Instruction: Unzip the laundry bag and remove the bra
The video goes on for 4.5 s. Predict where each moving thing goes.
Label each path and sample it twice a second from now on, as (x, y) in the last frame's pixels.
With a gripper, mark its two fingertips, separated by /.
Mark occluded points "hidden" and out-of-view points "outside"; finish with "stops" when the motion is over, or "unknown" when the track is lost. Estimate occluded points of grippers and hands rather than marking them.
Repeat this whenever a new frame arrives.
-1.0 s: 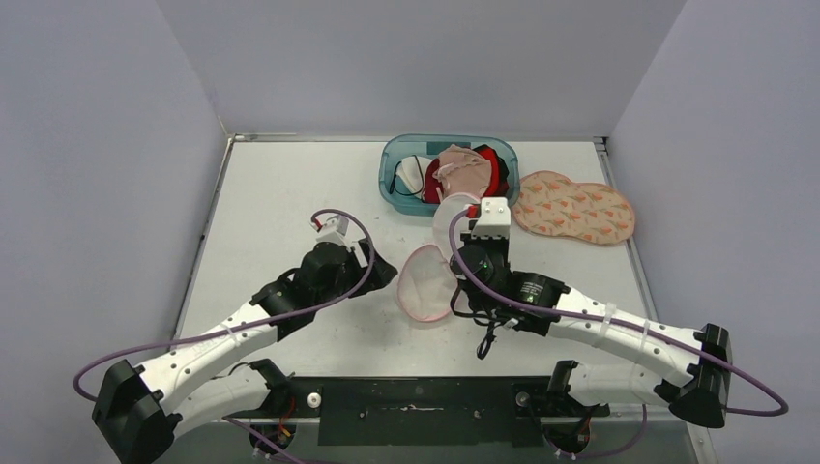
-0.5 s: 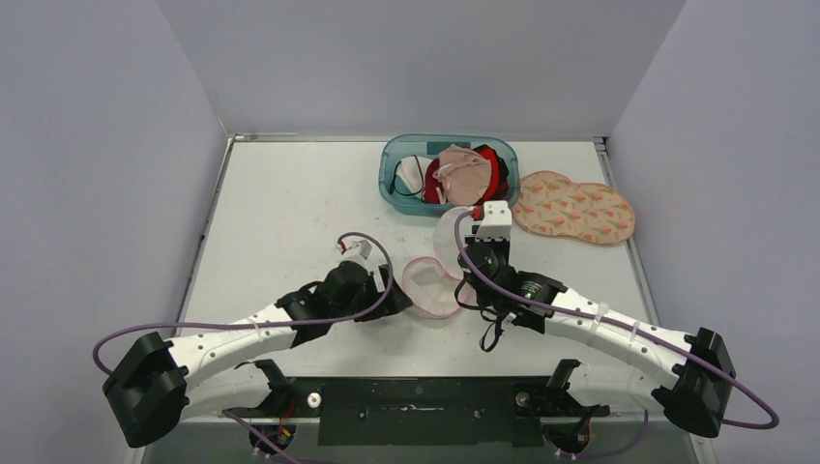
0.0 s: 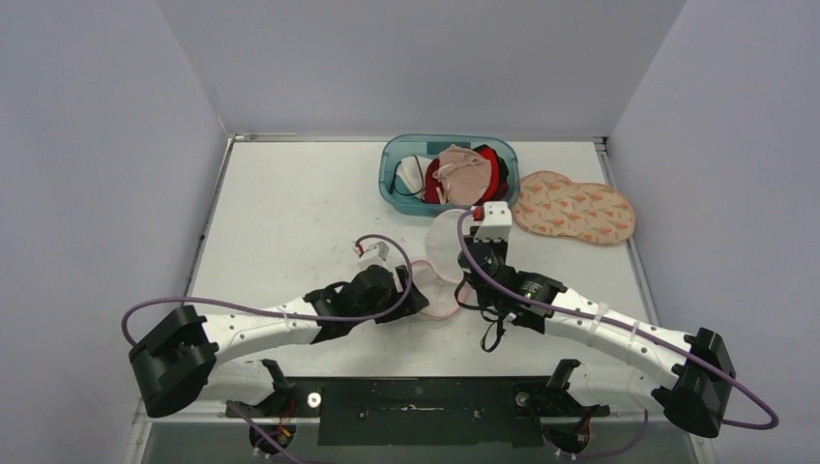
white mesh laundry bag with pink trim: (441, 267) (437, 268) (439, 262) (423, 280) (420, 297) (421, 303) stops
robot's left gripper: (404, 308)/(426, 301) (399, 294)/(401, 294) (405, 305)/(407, 305) (398, 307)/(399, 307) (394, 301)/(395, 301) (393, 298)/(394, 298) (366, 301)/(382, 295) (395, 289)/(399, 289) (407, 301)/(408, 301) (403, 302)/(405, 302)
robot's right gripper: (476, 241)/(480, 241) (480, 240)/(484, 240) (484, 225)/(488, 224) (450, 253)/(454, 251) (429, 290)/(443, 276) (411, 308)/(441, 274) (416, 289)/(445, 269) (423, 286)/(434, 281) (431, 296)/(440, 293) (434, 297)/(442, 295)

